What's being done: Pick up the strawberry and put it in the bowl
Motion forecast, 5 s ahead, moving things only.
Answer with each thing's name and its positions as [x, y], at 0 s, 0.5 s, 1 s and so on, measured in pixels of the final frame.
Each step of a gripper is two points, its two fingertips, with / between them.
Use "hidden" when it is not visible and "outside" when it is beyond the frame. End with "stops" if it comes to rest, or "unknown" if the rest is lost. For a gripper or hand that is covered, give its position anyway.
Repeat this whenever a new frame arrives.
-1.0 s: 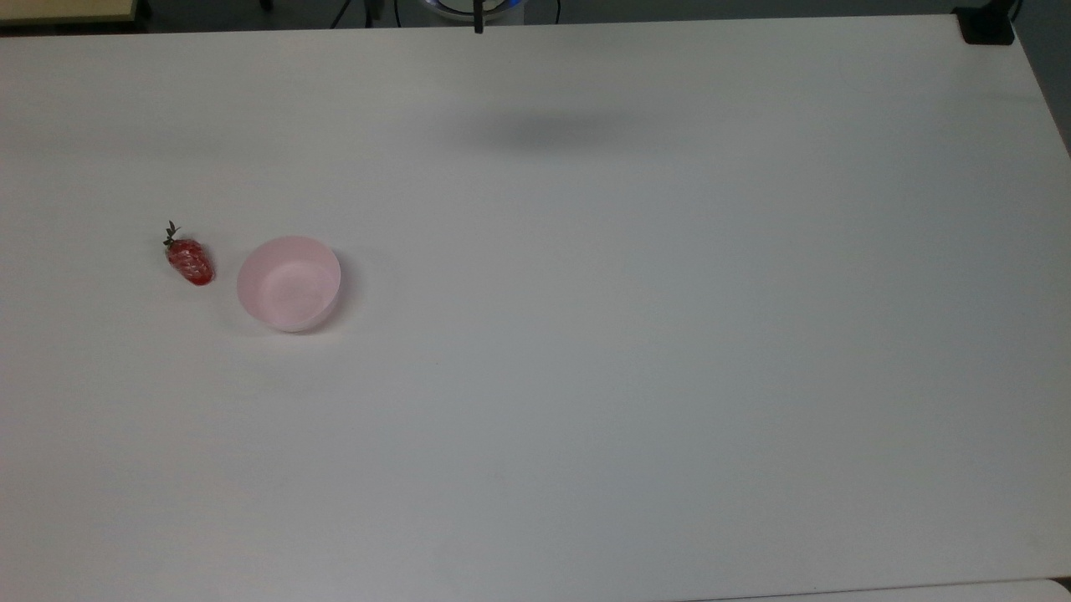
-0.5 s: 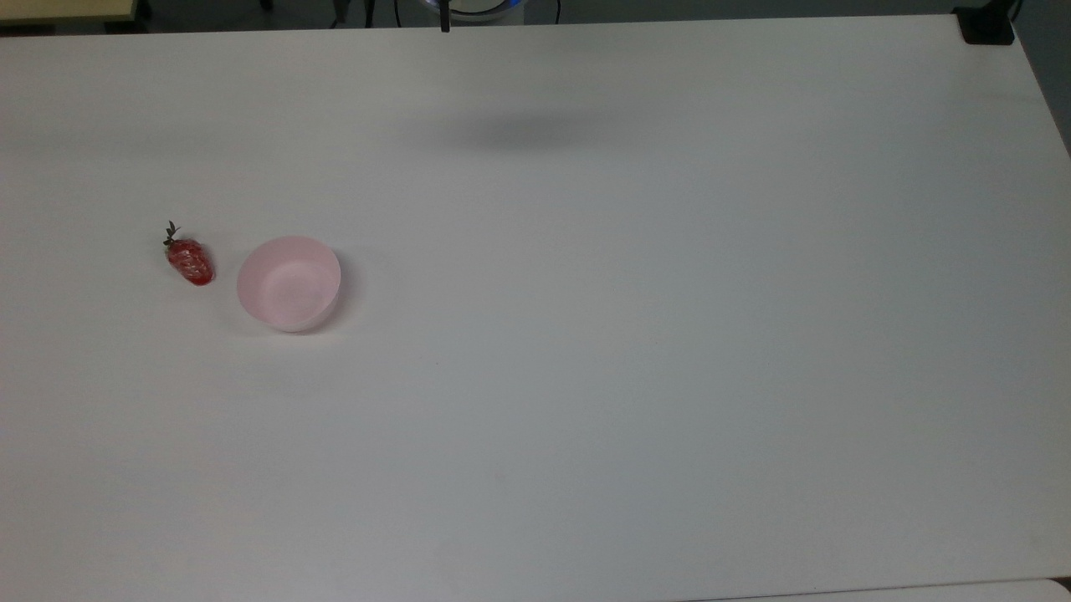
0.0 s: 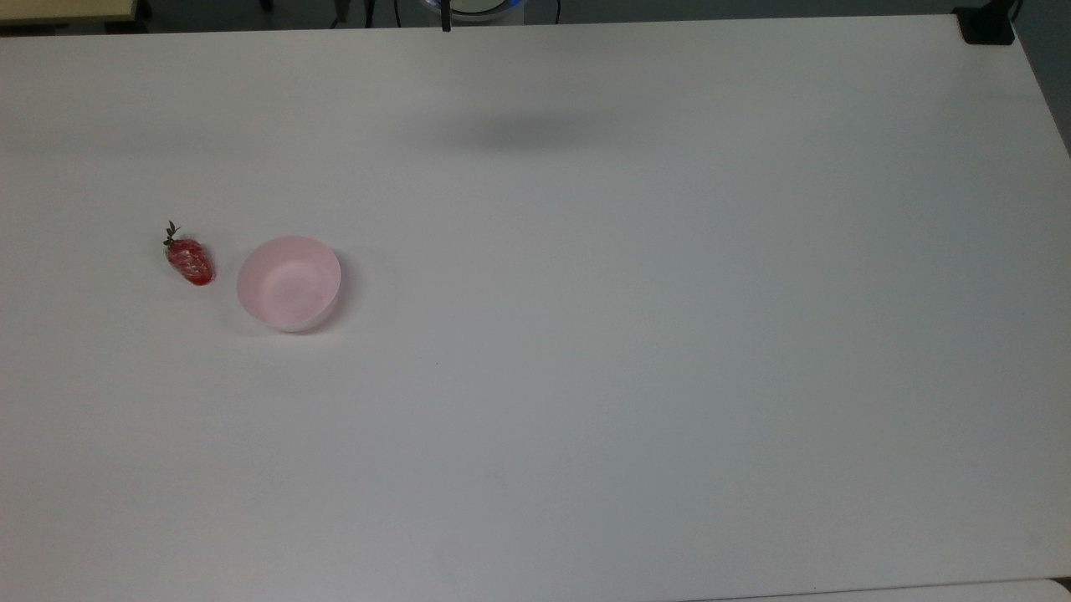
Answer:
red strawberry: [189, 259] [189, 259] [189, 259] [189, 259] [190, 260] [190, 260] [186, 250] [238, 239] [308, 273] stops
black robot gripper: [338, 27]/[447, 30] [239, 58]/[347, 58] [161, 141]/[261, 139] [134, 220]/[225, 210] [142, 261]/[219, 247] [169, 280]/[217, 272] [173, 272]/[210, 263] [228, 264]/[265, 256] [283, 295]/[312, 290] [250, 296]/[329, 283] [247, 163]/[346, 164]

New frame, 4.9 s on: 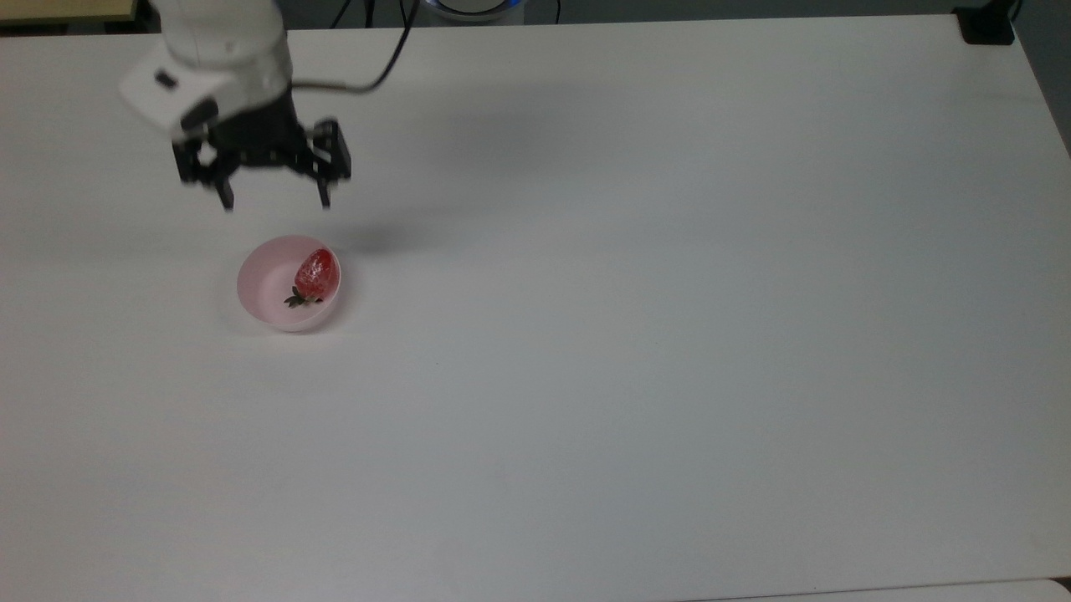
black robot gripper: [229, 209]/[326, 207] [293, 40]/[397, 47] outside [345, 18]/[452, 17] stops

